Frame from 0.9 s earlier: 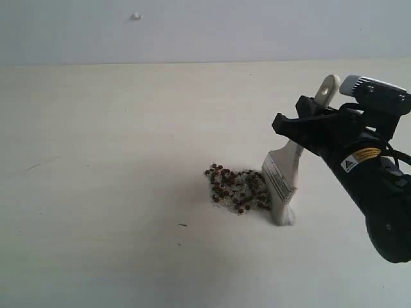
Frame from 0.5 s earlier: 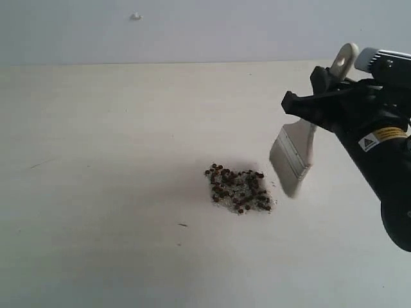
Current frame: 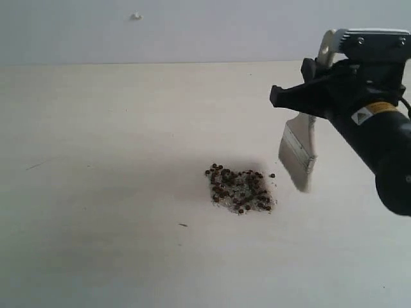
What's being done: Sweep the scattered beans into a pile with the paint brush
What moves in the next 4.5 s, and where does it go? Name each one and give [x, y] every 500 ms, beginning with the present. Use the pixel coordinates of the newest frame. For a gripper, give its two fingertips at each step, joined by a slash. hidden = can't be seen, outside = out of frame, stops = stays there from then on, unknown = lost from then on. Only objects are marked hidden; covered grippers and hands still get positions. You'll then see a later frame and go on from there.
wide paint brush with pale handle: [304, 132] [356, 120] [340, 154] [326, 171] [322, 173] stops
robot's right gripper: [305, 65]/[311, 65] [328, 20]/[334, 20] [289, 108]/[292, 110] [292, 123]/[295, 124] [302, 110]/[318, 115] [377, 70]/[377, 70] outside outside outside outside

